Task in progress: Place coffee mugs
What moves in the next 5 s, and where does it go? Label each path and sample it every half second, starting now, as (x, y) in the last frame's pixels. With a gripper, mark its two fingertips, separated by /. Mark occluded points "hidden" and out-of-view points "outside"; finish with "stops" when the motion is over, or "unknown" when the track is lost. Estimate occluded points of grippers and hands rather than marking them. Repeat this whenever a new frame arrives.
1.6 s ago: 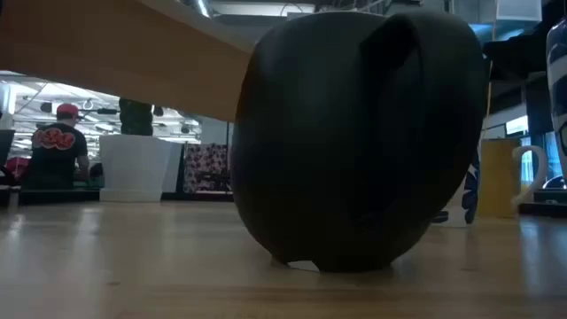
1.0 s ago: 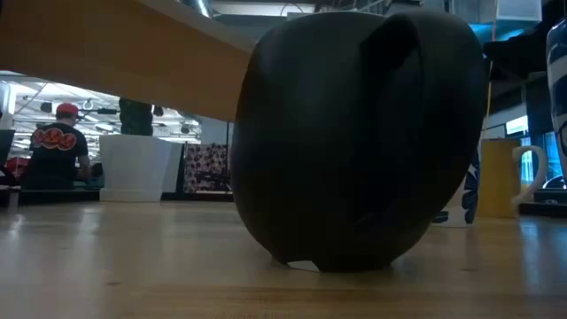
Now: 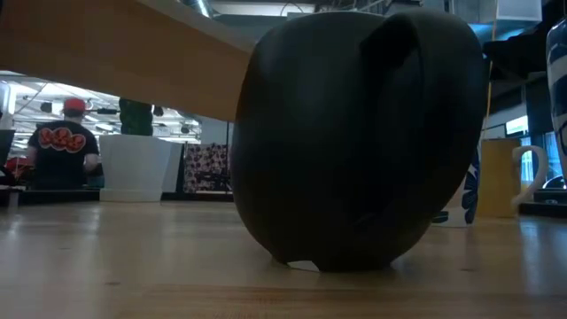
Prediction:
dark gray mug: hidden hidden hidden hidden hidden hidden hidden hidden hidden (492, 9) (353, 4)
robot's left gripper: outside outside outside outside outside (125, 2)/outside stops
robot's right gripper: (508, 46)/(485, 51) outside/(487, 2) outside outside outside outside outside outside outside outside (348, 6)/(348, 6)

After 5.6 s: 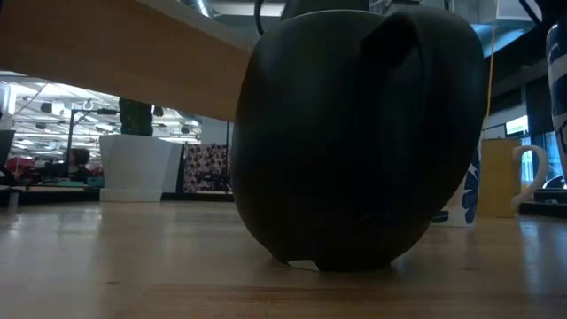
dark gray mug: (321, 22) (315, 43) (307, 45) (303, 44) (303, 44) (303, 44) (303, 44) (303, 44) (292, 31) (252, 15) (216, 9)
robot's left gripper: (127, 7)/outside (129, 13)/outside (129, 13)/outside (129, 13)/outside (129, 13)/outside outside outside outside outside stops
robot's right gripper: (313, 40)/(313, 40) (311, 60)/(311, 60) (301, 55)/(298, 57) (293, 17)/(290, 24) (334, 41)/(334, 41) (349, 32)/(349, 32) outside (356, 44)/(356, 44) (327, 70)/(327, 70) (296, 58)/(296, 58) (259, 31)/(259, 31)

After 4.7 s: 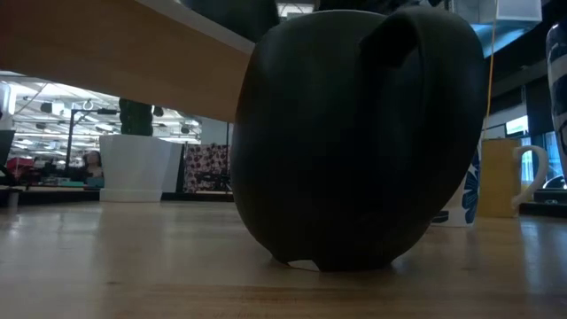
dark gray mug: (230, 11) (207, 8) (183, 6) (162, 4) (155, 4) (148, 3) (146, 3) (145, 3) (135, 2) (122, 2) (112, 2)
robot's left gripper: outside outside outside outside outside outside (86, 18)/outside outside (24, 20)/(4, 1) (36, 15)/outside (43, 13)/outside
robot's right gripper: (282, 51)/(282, 51) (256, 42)/(256, 42) (250, 37)/(250, 37) (201, 24)/(201, 24) (203, 41)/(203, 41) (217, 31)/(217, 31) (215, 29)/(215, 29) (200, 14)/(200, 14) (183, 19)/(183, 19) (181, 29)/(181, 29) (174, 15)/(174, 15)

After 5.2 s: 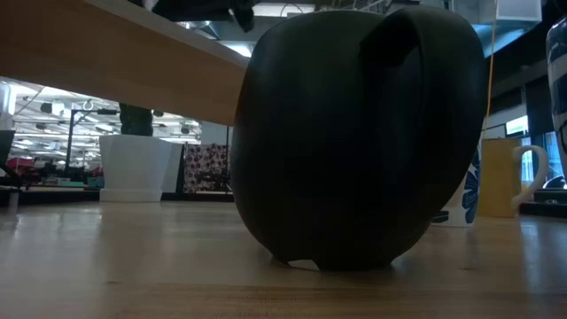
robot's left gripper: (43, 13)/outside (40, 19)/(24, 1) (41, 18)/outside (40, 19)/(24, 1) (48, 22)/(29, 7) (51, 25)/(12, 1) (69, 29)/(28, 11) (75, 40)/(35, 22) (53, 39)/(36, 30) (60, 38)/(47, 31) (55, 27)/(46, 21)
robot's right gripper: (157, 17)/(157, 17) (158, 21)/(158, 21) (124, 6)/(124, 6) (133, 8)/(133, 8) (123, 8)/(123, 8) (120, 4)/(120, 4) (123, 10)/(123, 10) stops

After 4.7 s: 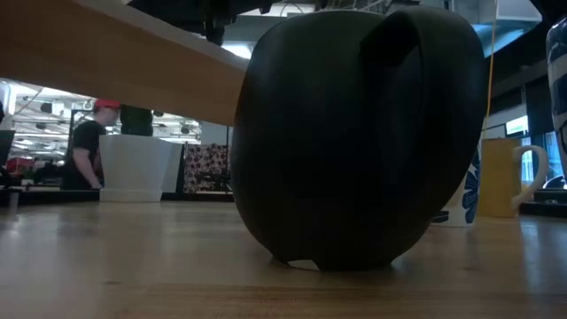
robot's left gripper: (59, 36)/(49, 30) (55, 26)/(46, 20) (70, 13)/(66, 10) (102, 6)/(99, 3) (93, 17)/(90, 14) (97, 48)/(94, 45) (97, 44)/(90, 36) (99, 46)/(84, 31) (100, 54)/(73, 27) (103, 44)/(81, 18) (102, 65)/(84, 38)
robot's right gripper: (125, 13)/(125, 13) (125, 14)/(125, 14) (126, 16)/(126, 16) (135, 14)/(135, 14) (139, 17)/(139, 17) (138, 17)/(138, 17) (139, 17)/(139, 17) (142, 22)/(142, 22) (141, 21)/(141, 21) (157, 16)/(157, 16) (164, 29)/(164, 29)

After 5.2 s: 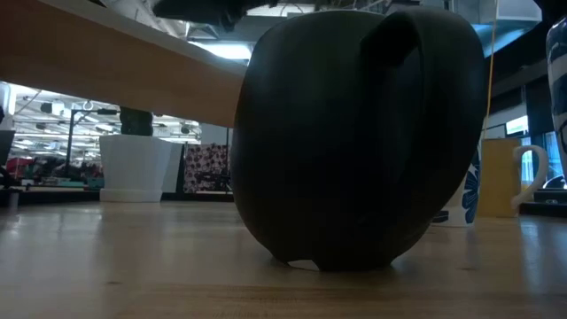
robot's left gripper: (112, 76)/(101, 53) (128, 85)/(129, 68) (132, 74)/(134, 56) stops
robot's right gripper: (157, 17)/(157, 17) (127, 20)/(127, 20) (107, 9)/(107, 9) (118, 39)/(118, 39) (101, 30)/(101, 30) (113, 46)/(113, 46) (96, 25)/(96, 25) (77, 19)/(77, 19) (118, 30)/(118, 30) (320, 27)/(316, 29) (369, 55)/(339, 79)

